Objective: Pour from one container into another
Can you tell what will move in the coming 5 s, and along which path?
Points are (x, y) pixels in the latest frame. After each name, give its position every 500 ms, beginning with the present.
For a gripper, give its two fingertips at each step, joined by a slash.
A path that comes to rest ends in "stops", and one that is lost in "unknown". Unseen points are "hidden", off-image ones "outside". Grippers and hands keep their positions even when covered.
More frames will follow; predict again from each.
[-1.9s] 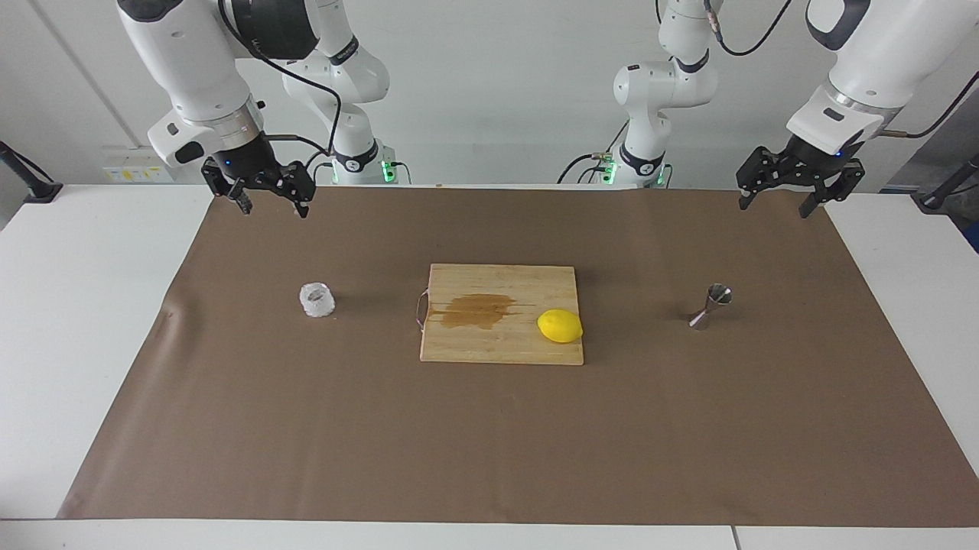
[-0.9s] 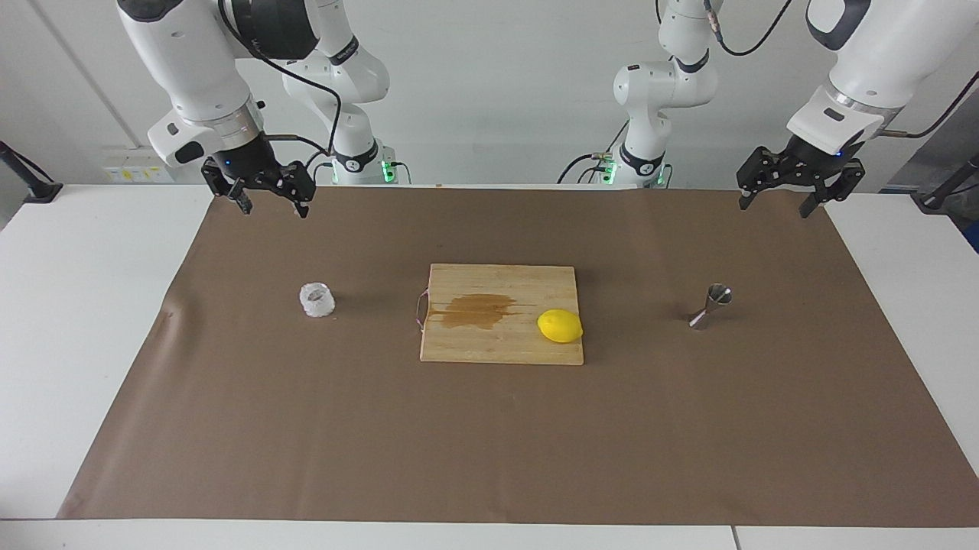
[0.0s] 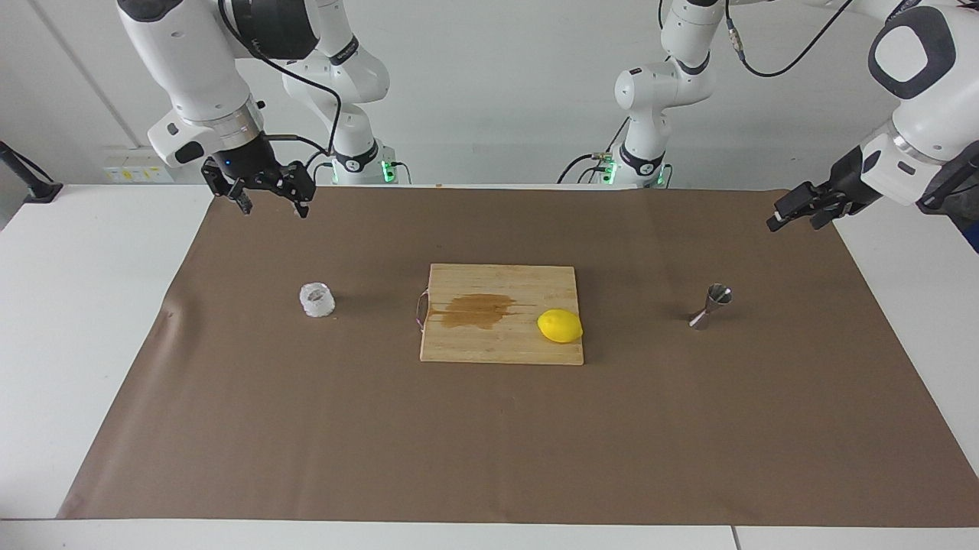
robot's left gripper: (774, 226)/(815, 224) (789, 244)/(808, 226) (801, 268)/(795, 240) (788, 289)/(772, 255) (769, 311)/(750, 274) (753, 316)/(735, 279) (730, 318)/(714, 282) (726, 319)/(709, 284) stops

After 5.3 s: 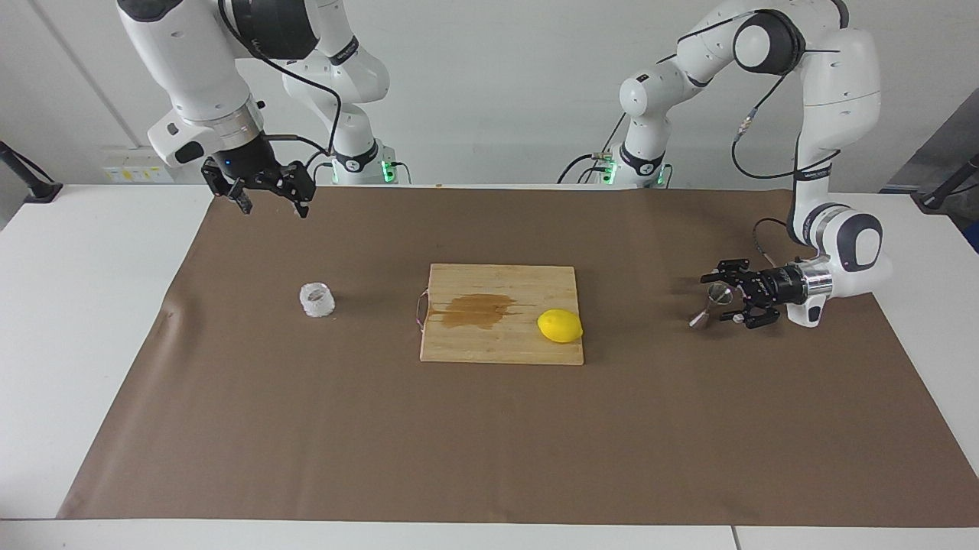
metal jigger: (710, 307) (710, 307) (710, 307) (708, 307) (710, 307) (688, 301) (662, 294) (620, 287) (570, 282) (528, 282) (493, 283)
robot's left gripper: (723, 317)/(705, 282) (721, 316)/(705, 285) (714, 311)/(705, 292) (715, 310)/(705, 293) (720, 312)/(710, 294) (719, 301)/(708, 281) (677, 298)/(666, 277) (597, 290)/(585, 270) (533, 286)/(519, 267) (505, 287)/(491, 269) (492, 291)/(480, 275)

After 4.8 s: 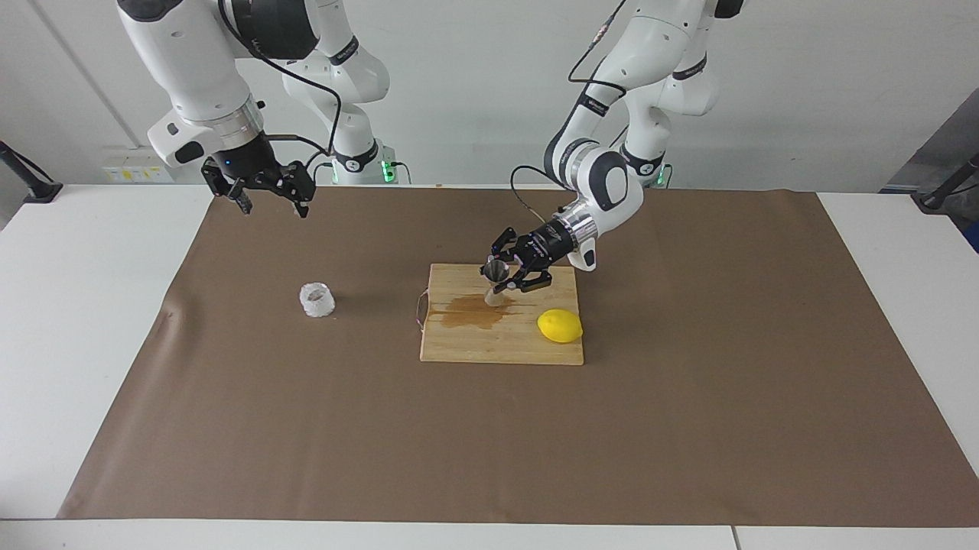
robot's left gripper: (495, 291)/(482, 274) (487, 293)/(475, 276) (484, 296)/(473, 280) (483, 296)/(472, 280) (485, 298)/(471, 279) (496, 303)/(473, 272) (504, 309)/(481, 280) (505, 308)/(486, 278) (520, 310)/(502, 278) (543, 314)/(527, 280) (582, 321)/(569, 285)

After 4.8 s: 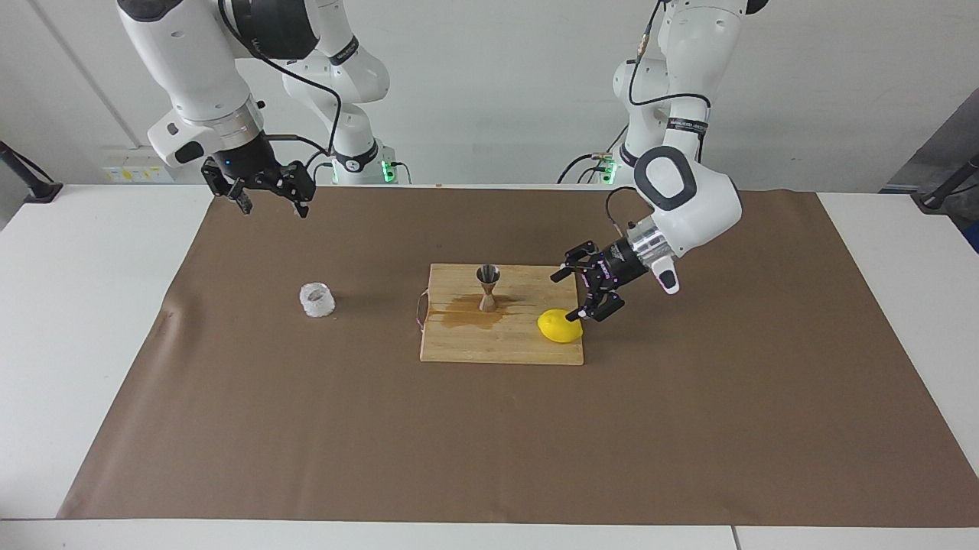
robot's left gripper: (567, 318)/(553, 282) (609, 322)/(599, 287) (660, 316)/(658, 282) (687, 306)/(698, 277) (712, 288)/(739, 266) (743, 256)/(789, 247) (748, 223)/(801, 222) stops
robot's right gripper: (251, 210)/(303, 213) (251, 210)/(303, 213) (252, 210)/(305, 213) (253, 221)/(306, 215) (250, 242)/(298, 221) (268, 271)/(303, 239) (284, 299)/(305, 264) (292, 309)/(308, 274) (301, 317)/(315, 283) (312, 313)/(320, 293) (317, 312)/(324, 296)

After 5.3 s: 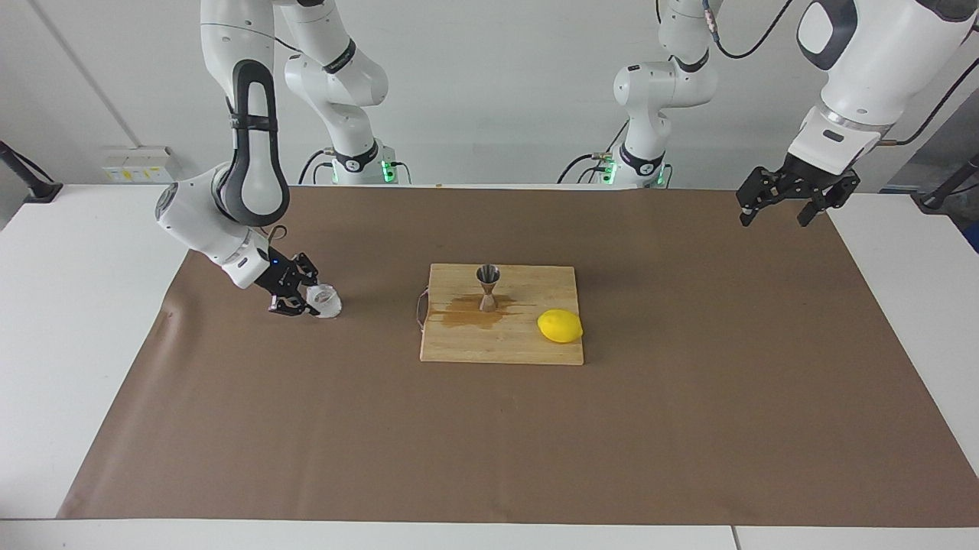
small translucent white cup: (323, 301) (347, 302) (388, 297) (425, 287) (461, 275) stops
robot's right gripper: (325, 314)/(331, 297) (343, 315)/(350, 297) (381, 310)/(389, 291) (417, 299)/(425, 281) (451, 286)/(458, 269) (454, 282)/(457, 266) (455, 281)/(456, 266) (458, 279)/(458, 266) stops

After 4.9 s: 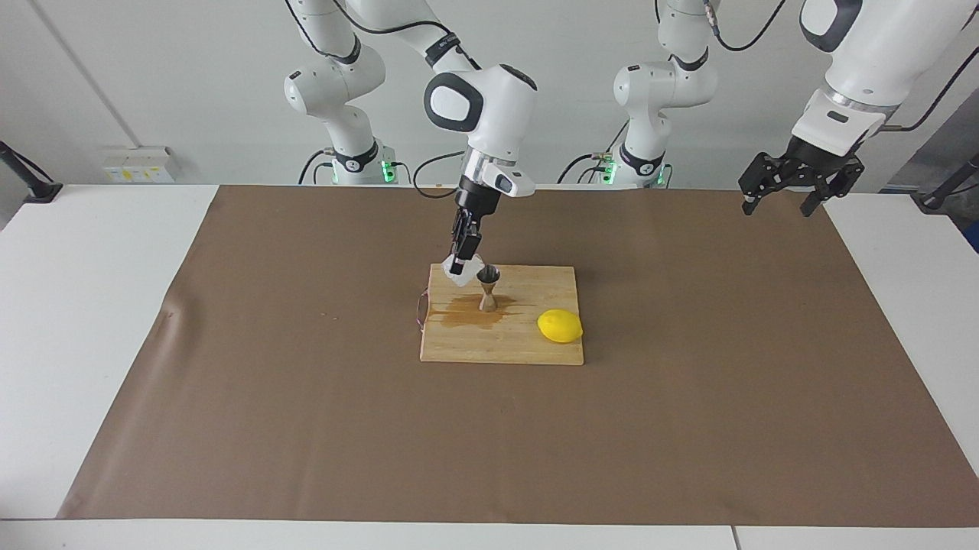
small translucent white cup: (463, 267) (462, 267) (463, 266) (463, 266) (465, 265) (466, 264) (450, 269) (415, 280) (374, 290) (365, 292) (358, 296)
robot's right gripper: (455, 273)/(453, 263) (455, 273)/(453, 264) (457, 271)/(453, 262) (456, 271)/(453, 261) (457, 270)/(456, 260) (455, 271)/(457, 259) (446, 274)/(450, 261) (404, 290)/(410, 273) (367, 303)/(372, 285) (361, 305)/(365, 288) (346, 310)/(349, 292)

